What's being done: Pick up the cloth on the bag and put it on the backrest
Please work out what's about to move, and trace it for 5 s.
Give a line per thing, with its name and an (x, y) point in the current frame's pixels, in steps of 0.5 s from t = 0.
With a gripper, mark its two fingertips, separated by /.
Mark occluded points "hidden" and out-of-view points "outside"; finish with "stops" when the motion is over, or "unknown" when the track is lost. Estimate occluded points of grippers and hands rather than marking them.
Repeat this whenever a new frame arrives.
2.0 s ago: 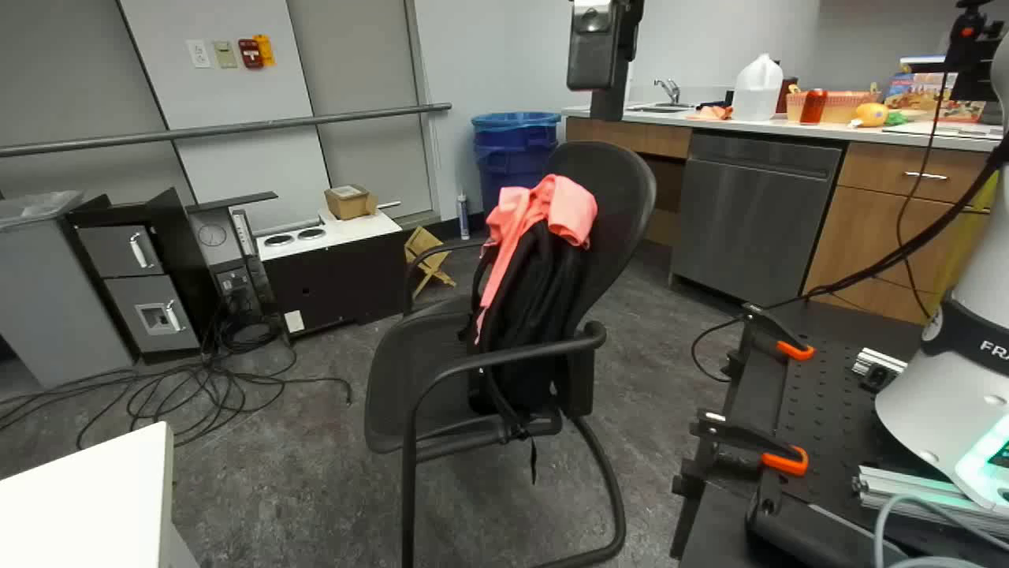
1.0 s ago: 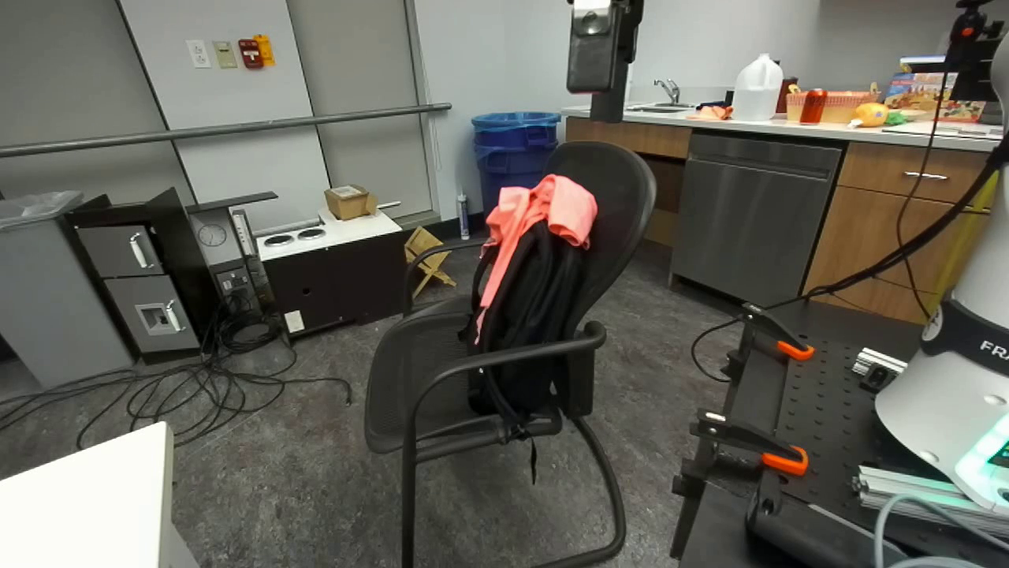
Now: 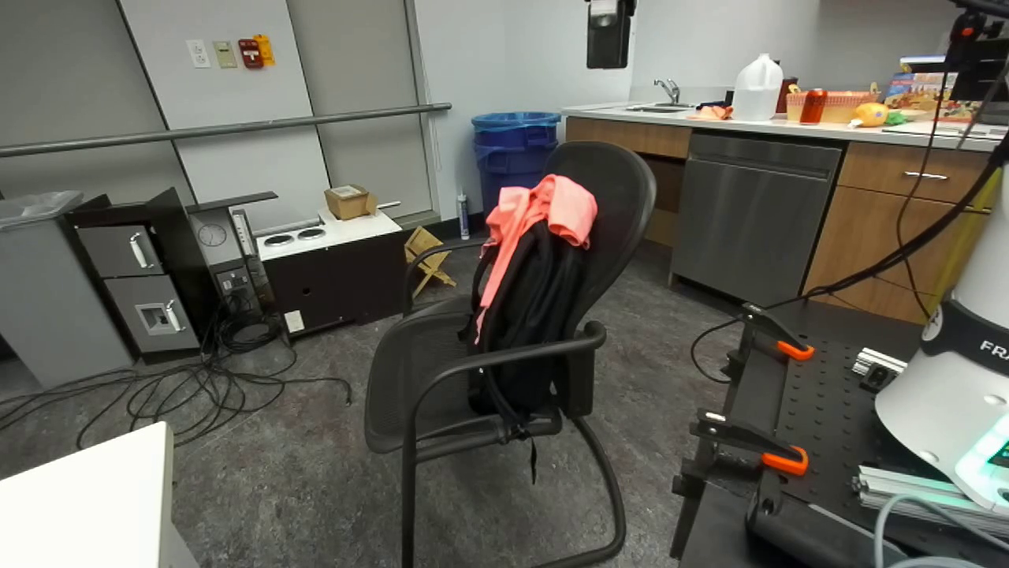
gripper: (614, 69)/(604, 69) (612, 8)/(602, 18) outside/(601, 9) (611, 2)/(599, 13) (595, 52)/(573, 67) (581, 103)/(552, 119) (583, 136)/(550, 153) (600, 155)/(565, 175) (601, 164)/(565, 183) (601, 164)/(565, 184) (588, 179)/(553, 197)

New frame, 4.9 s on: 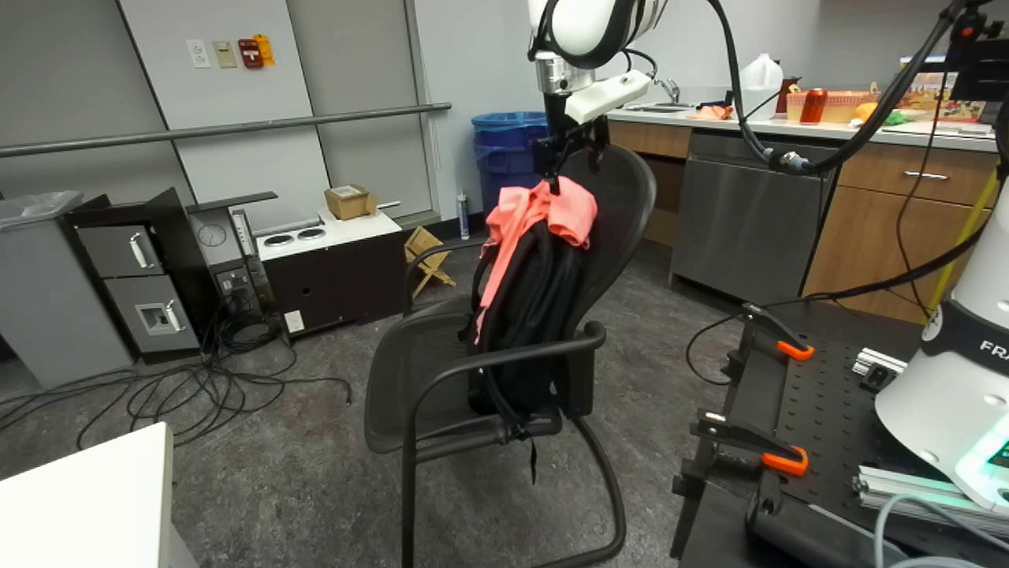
coral pink cloth: (533, 230) (533, 231) (533, 234) (530, 230) (515, 229) (497, 213) (489, 182) (503, 161) (527, 153) (556, 147) (584, 145)
gripper: (594, 174)/(558, 193) (572, 199)/(537, 217) (563, 217)/(544, 227) (548, 213)/(547, 214) (513, 145)/(512, 145) (489, 59)/(488, 59) outside outside outside outside outside

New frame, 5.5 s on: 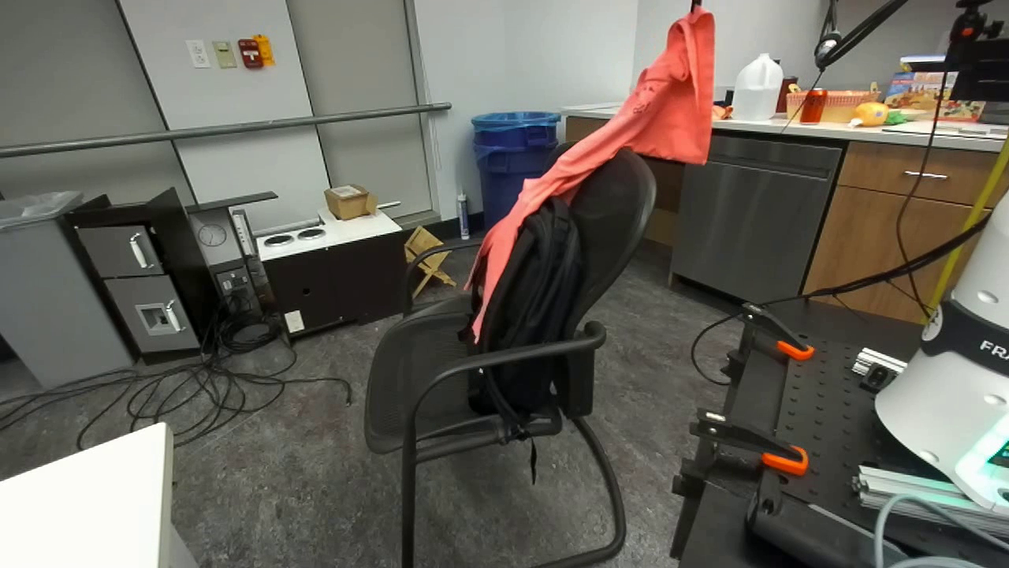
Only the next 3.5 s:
coral pink cloth: (610, 147) (573, 185) (573, 207) (562, 206) stops
gripper: (697, 7)/(696, 7) (727, 19)/(705, 21) (742, 12)/(693, 18) (738, 13)/(688, 19) (716, 19)/(666, 25) (687, 30)/(638, 32) (672, 30)/(623, 31) (665, 24)/(617, 25)

